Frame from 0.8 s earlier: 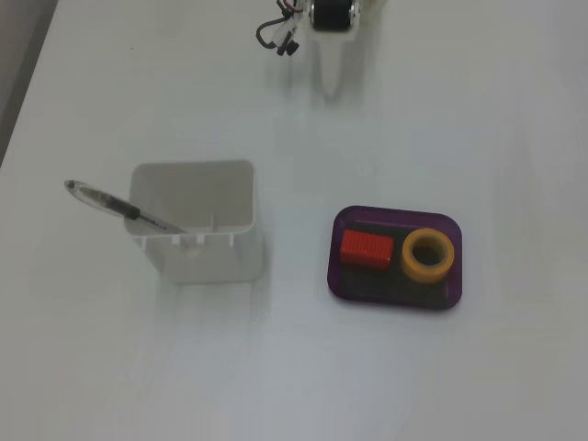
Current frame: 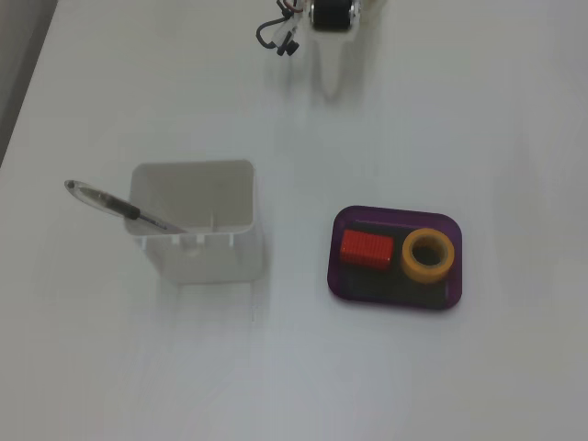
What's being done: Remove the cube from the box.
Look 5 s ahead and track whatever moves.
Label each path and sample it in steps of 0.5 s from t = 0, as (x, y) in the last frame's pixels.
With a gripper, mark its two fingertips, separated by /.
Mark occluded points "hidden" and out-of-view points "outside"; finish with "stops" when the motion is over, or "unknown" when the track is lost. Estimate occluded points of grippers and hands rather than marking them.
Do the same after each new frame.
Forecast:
red cube: (367, 250) (367, 250) (367, 250) (367, 250) (367, 250) (367, 250) (367, 250) (381, 236) (357, 141) (351, 102) (347, 108)
gripper: (331, 91)/(331, 92) (329, 96)/(329, 96) (343, 81)/(343, 81) (417, 160)/(421, 177) (389, 234)/(387, 264) (367, 237)/(362, 267) (362, 239)/(358, 262) (373, 242)/(372, 248) (354, 157)/(353, 163) (342, 110)/(342, 115) (337, 118)/(337, 122)

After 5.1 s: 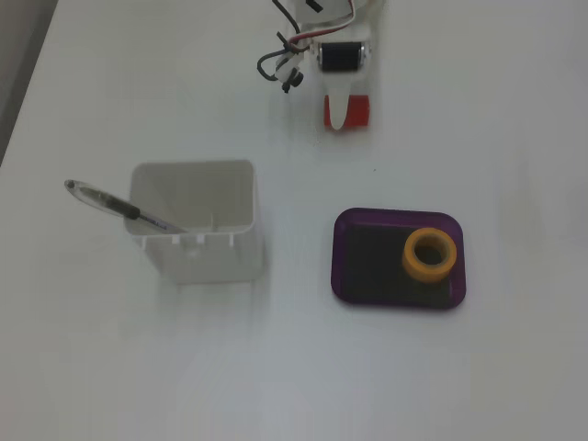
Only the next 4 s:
red cube: (346, 111) (351, 129) stops
gripper: (337, 118)/(336, 122) (359, 119)/(357, 135) (304, 118)/(295, 134) (301, 91)/(298, 98) (331, 98)/(327, 107) (331, 92)/(331, 93) stops

